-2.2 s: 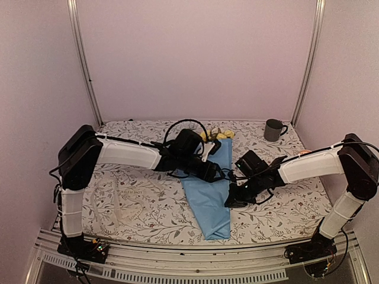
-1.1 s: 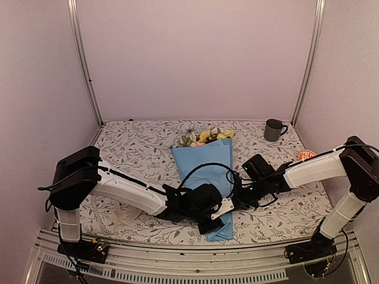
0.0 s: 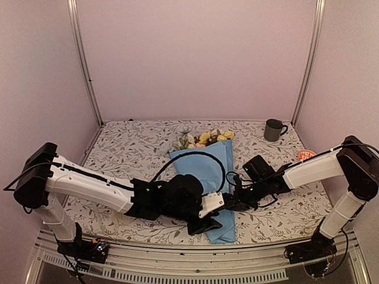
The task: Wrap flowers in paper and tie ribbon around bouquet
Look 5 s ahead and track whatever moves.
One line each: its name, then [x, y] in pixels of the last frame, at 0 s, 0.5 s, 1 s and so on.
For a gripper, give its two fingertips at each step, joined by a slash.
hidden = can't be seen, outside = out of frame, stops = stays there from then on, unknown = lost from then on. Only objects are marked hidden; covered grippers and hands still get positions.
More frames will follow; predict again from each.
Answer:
robot's left gripper: [218, 216]/[221, 227] [220, 218]/[224, 229] [223, 220]/[226, 230] [224, 220]/[226, 231] [224, 220]/[226, 231] [217, 205]/[222, 221] [155, 192]/[167, 199] [163, 188]/[169, 192] [164, 180]/[164, 180] [163, 179]/[171, 184] [163, 177]/[174, 183]
robot's right gripper: [228, 207]/[228, 207] [230, 208]/[231, 208] [234, 185]/[248, 195] [224, 188]/[235, 196] [227, 195]/[230, 197] [230, 196]/[230, 196] stops

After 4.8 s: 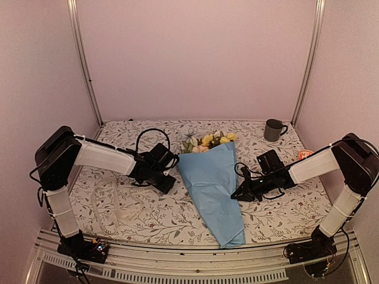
flower bouquet in blue paper: [211, 180] [211, 180] [211, 180] [209, 178] [205, 173] [200, 169] [201, 171] [201, 172] stops
cream printed ribbon: [117, 202] [117, 202] [127, 146] [137, 214] [154, 208] [171, 200] [174, 197] [180, 201] stops
robot's left gripper: [161, 180]/[171, 187] [170, 177]/[170, 177] [111, 67]/[111, 67] [171, 208]/[171, 208] [218, 249]/[218, 249] [262, 208]/[262, 208] [265, 175]/[274, 198] [229, 171]/[239, 196] [173, 160]/[188, 169] [130, 189]/[141, 191] [106, 214]/[122, 220]
robot's right gripper: [232, 197]/[233, 197] [232, 197]/[233, 197] [232, 197]/[232, 197] [230, 193]/[231, 193] [222, 182]/[223, 182] [216, 176]/[216, 176] [216, 180]/[217, 180] [216, 183]/[216, 183] [216, 184]/[216, 184] stops

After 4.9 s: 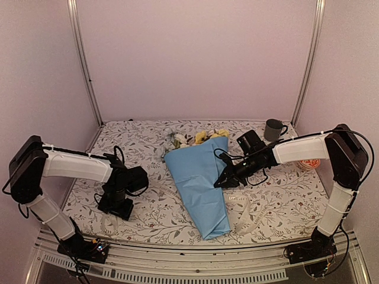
flower bouquet in blue paper: [200, 174] [200, 174] [201, 176] [202, 178] [204, 181] stops
cream printed ribbon: [182, 202] [182, 202] [192, 185] [208, 194] [210, 197] [210, 198] [216, 191] [231, 174] [222, 175] [200, 195] [201, 197]
robot's left gripper: [107, 213]/[123, 220] [115, 220]/[115, 220] [180, 131]/[180, 131] [209, 180]/[209, 180] [216, 191]/[216, 191] stops
robot's right gripper: [215, 186]/[216, 186] [215, 186]/[216, 187] [216, 189]/[217, 189] [215, 192]/[216, 192] [217, 189]/[224, 193] [230, 223]/[248, 221] [252, 221]/[253, 221] [306, 88]/[307, 88] [248, 99]/[248, 99] [164, 167]/[164, 167] [182, 160]/[182, 160]

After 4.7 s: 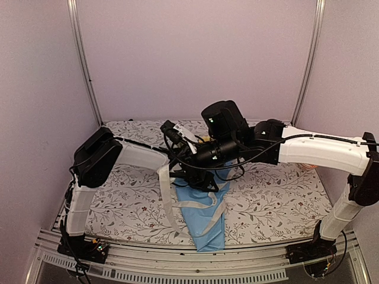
cream printed ribbon: [194, 204] [207, 191] [212, 184] [209, 190] [209, 193] [213, 190] [218, 188] [216, 193] [216, 193] [216, 193] [213, 190]
robot's left gripper: [217, 190]/[217, 190] [216, 189]/[216, 189] [212, 184]/[212, 184] [214, 182]/[214, 182] [220, 173]/[220, 173] [236, 175]/[236, 175] [248, 175]/[250, 180] [238, 177]/[239, 193] [233, 190]/[229, 201] [226, 198]/[223, 207] [223, 192]/[223, 192]
robot's right gripper: [165, 173]/[165, 172] [226, 127]/[226, 127] [225, 133]/[225, 133] [205, 161]/[205, 161] [206, 170]/[207, 170] stops

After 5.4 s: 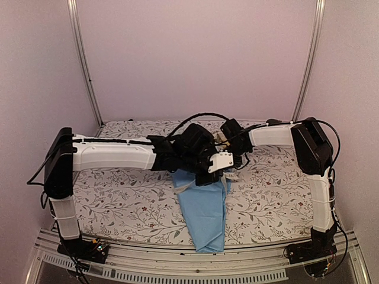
cream printed ribbon: [208, 179] [206, 182] [203, 185] [199, 187] [199, 192] [201, 197] [203, 196] stops
robot's left gripper: [223, 175]/[223, 175] [200, 180]/[200, 180] [190, 182]/[190, 182] [179, 185]/[179, 185] [180, 192]/[180, 192] [192, 190]/[192, 190] [196, 188]/[196, 188] [198, 193]/[198, 193] stops
robot's right gripper: [204, 172]/[209, 172] [200, 172]/[209, 172] [200, 173]/[209, 173] [200, 173]/[209, 173] [201, 173]/[209, 174] [201, 173]/[209, 173] [205, 171]/[214, 172] [215, 172]/[221, 173] [214, 191]/[219, 191] [209, 203]/[216, 202] [211, 203]/[211, 203]

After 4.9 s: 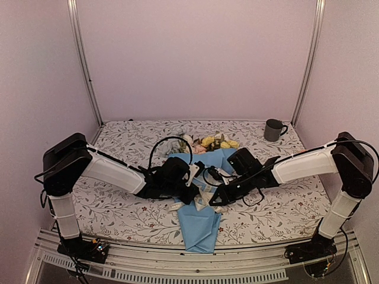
robot's left gripper: [198, 191]/[198, 191] [198, 195]/[198, 195] [201, 200]/[201, 200] [205, 207]/[205, 207] [213, 212]/[213, 212] [207, 199]/[207, 199] [199, 194]/[199, 194] [201, 188]/[201, 188] [197, 186]/[197, 186] [194, 185]/[194, 185] [194, 185]/[194, 185]
robot's right gripper: [211, 204]/[211, 204] [217, 196]/[219, 196] [222, 193]/[222, 193] [221, 186]/[221, 186] [218, 190]/[219, 190] [221, 187]/[223, 188] [220, 177]/[223, 177] [207, 185]/[208, 185] [205, 183]/[206, 183] [203, 184]/[205, 183] [202, 197]/[208, 192]

